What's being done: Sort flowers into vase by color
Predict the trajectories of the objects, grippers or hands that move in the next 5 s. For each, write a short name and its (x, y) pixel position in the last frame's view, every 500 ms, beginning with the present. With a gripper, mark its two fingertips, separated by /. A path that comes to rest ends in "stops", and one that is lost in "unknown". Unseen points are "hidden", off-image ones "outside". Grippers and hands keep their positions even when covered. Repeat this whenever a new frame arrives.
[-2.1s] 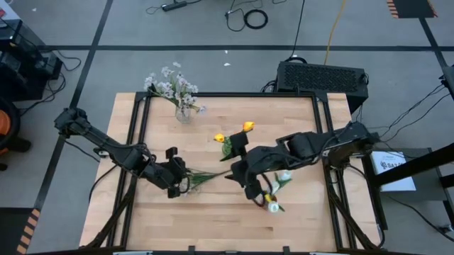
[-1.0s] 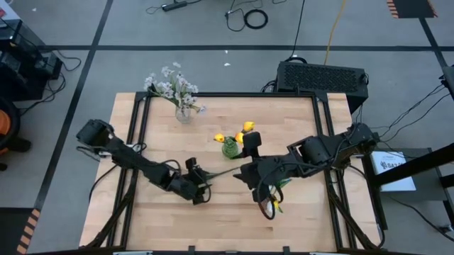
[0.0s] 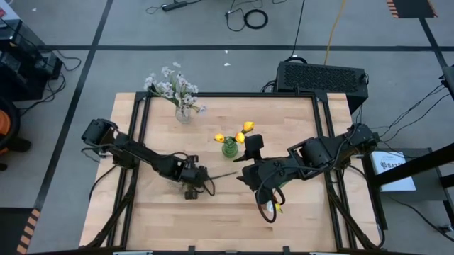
white blossom bouquet: (193, 180) (176, 176) (162, 173) (161, 174) (162, 172) (163, 170) (164, 171) (165, 171) (165, 172) (175, 168) (198, 142)
robot's left gripper: (202, 179)/(202, 180) (187, 169)/(187, 171) (180, 174)/(180, 176) (180, 175)/(179, 177) (183, 173)/(182, 174) (185, 171)/(184, 173) (184, 172)/(184, 173) (183, 171)/(183, 173) (188, 160)/(185, 171) (177, 142)/(175, 161) (164, 143)/(166, 162)
robot's right gripper: (238, 177)/(235, 161) (232, 180)/(230, 164) (208, 191)/(206, 174) (203, 188)/(202, 173) (203, 180)/(202, 168) (203, 177)/(202, 171) (204, 175)/(204, 172) (205, 174)/(205, 173) (206, 174)/(206, 174) (214, 167)/(214, 167) (242, 148)/(242, 148)

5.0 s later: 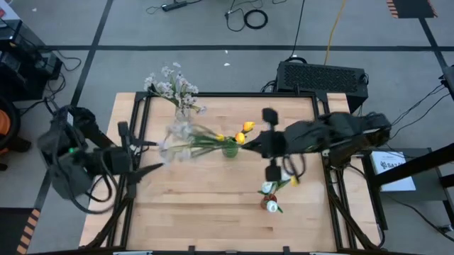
white blossom bouquet: (198, 142) (219, 123) (239, 120) (228, 139) (221, 150) (218, 151) (216, 150) (216, 149) (217, 149) (212, 145) (189, 130)
robot's left gripper: (164, 143)/(166, 162) (171, 152)/(177, 167) (206, 164)/(210, 181) (228, 144)/(229, 163) (241, 141)/(241, 160) (247, 146)/(245, 171) (248, 141)/(247, 163) (248, 147)/(248, 160) (249, 153)/(248, 156) (247, 155)/(247, 156) (206, 136)/(206, 137)
robot's right gripper: (242, 148)/(242, 148) (266, 134)/(266, 134) (262, 140)/(262, 140) (245, 158)/(245, 158) (244, 158)/(244, 158) (244, 157)/(244, 157) (243, 157)/(243, 157) (243, 157)/(243, 157) (243, 157)/(243, 157) (243, 161)/(243, 155) (250, 168)/(247, 147)

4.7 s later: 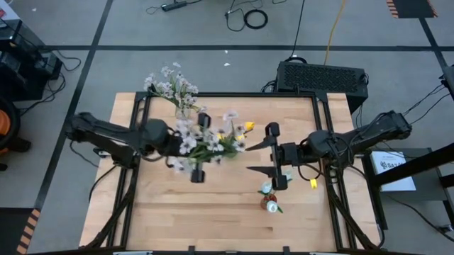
white blossom bouquet: (208, 143) (177, 122) (154, 117) (149, 112) (152, 105) (155, 99) (160, 97) (166, 97) (167, 98) (166, 99) (168, 102)
robot's left gripper: (235, 149)/(235, 150) (194, 130)/(194, 131) (178, 115)/(178, 115) (173, 111)/(173, 112) (169, 106)/(169, 107) (172, 102)/(173, 102) (177, 99)/(177, 100) (179, 100)/(179, 100) (178, 100)/(179, 101) (175, 97)/(181, 101) (173, 97)/(180, 102)
robot's right gripper: (247, 166)/(245, 151) (250, 168)/(247, 147) (247, 155)/(249, 136) (248, 150)/(251, 131) stops

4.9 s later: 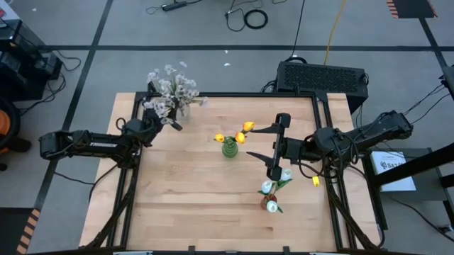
white blossom bouquet: (168, 102) (169, 104) (170, 106) (167, 107) (163, 106) (160, 106) (160, 106) (160, 106) (160, 106) (160, 106) (163, 104)
robot's left gripper: (173, 97)/(180, 101) (177, 99)/(184, 104) (170, 102)/(182, 110) (166, 108)/(178, 117) (163, 116)/(172, 126) (161, 119)/(170, 126) (174, 137)/(178, 143) (171, 134)/(173, 142) (155, 103)/(162, 111) (150, 107)/(156, 111) (158, 106)/(163, 108)

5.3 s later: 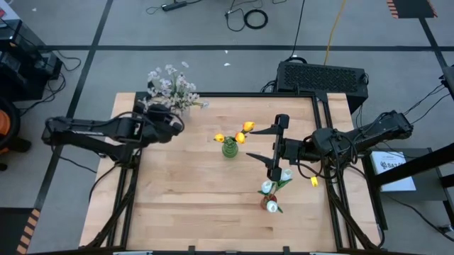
robot's left gripper: (167, 105)/(171, 107) (173, 98)/(177, 101) (169, 98)/(176, 106) (174, 115)/(178, 122) (175, 139)/(175, 139) (178, 156)/(178, 156) (179, 156)/(179, 157) (180, 149)/(180, 149) stops
robot's right gripper: (247, 152)/(250, 133) (248, 152)/(251, 132) (249, 152)/(252, 133) (256, 145)/(258, 130) (287, 131)/(287, 131) (279, 143)/(279, 143) (276, 152)/(276, 152) (276, 157)/(276, 157) stops

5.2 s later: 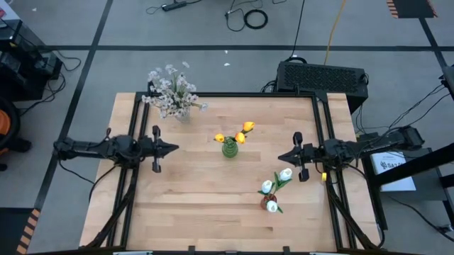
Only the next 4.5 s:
robot's right gripper: (278, 158)/(278, 158) (282, 154)/(282, 154) (286, 157)/(286, 157) (285, 151)/(285, 151) stops

